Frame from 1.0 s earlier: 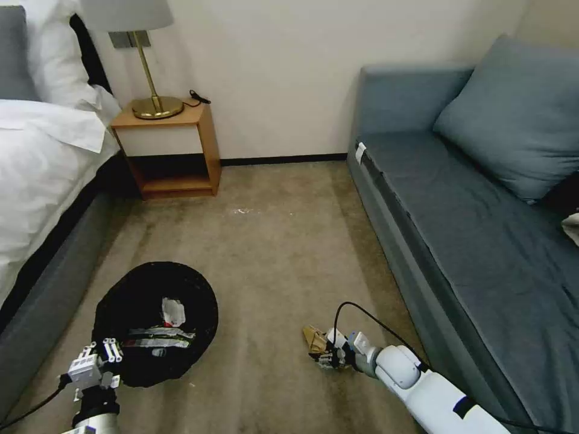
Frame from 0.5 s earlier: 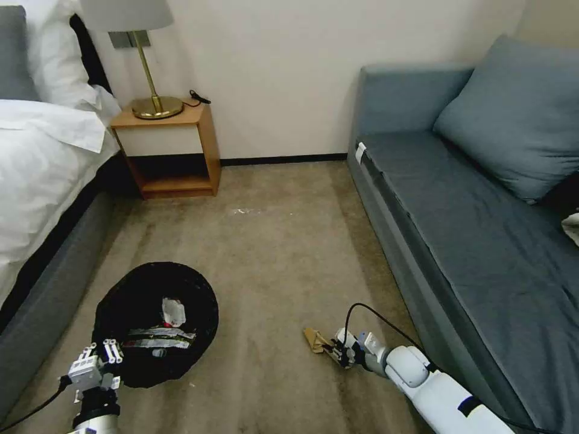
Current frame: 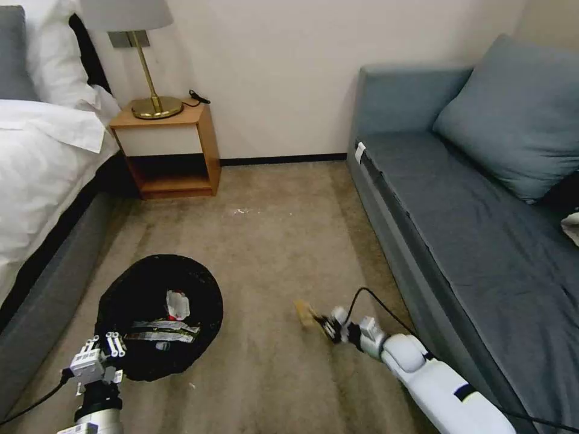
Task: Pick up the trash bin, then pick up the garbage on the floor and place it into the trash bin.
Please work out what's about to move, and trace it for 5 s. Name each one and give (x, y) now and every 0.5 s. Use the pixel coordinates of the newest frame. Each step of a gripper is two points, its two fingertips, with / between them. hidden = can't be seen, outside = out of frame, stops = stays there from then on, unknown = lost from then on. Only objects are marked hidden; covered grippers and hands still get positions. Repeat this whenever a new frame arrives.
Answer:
trash bin with black liner: (160, 317) (164, 318) (168, 318) (172, 318) (170, 320) (153, 323) (140, 324) (145, 319) (134, 318) stops
crumpled brown paper: (310, 318) (268, 313) (225, 309) (183, 304) (181, 307) (166, 310) (157, 311) (162, 306) (147, 312) stops
robot's left gripper: (106, 311)/(110, 310) (110, 312)/(113, 311) (116, 311)/(119, 310) (122, 311)/(125, 310) (121, 314)/(124, 313) (106, 320)/(108, 318) (95, 336)/(97, 334) (98, 338)/(100, 336) (72, 335)/(92, 314) (79, 323)/(134, 305) (101, 325)/(156, 310)
robot's right gripper: (318, 322)/(318, 322) (236, 260)/(236, 260) (187, 293)/(187, 293) (189, 303)/(183, 307) (203, 294)/(179, 313) (276, 254)/(246, 266) (315, 261)/(287, 273) (314, 264)/(286, 278) (311, 264)/(284, 277) (334, 250)/(304, 256) (355, 266)/(324, 268)

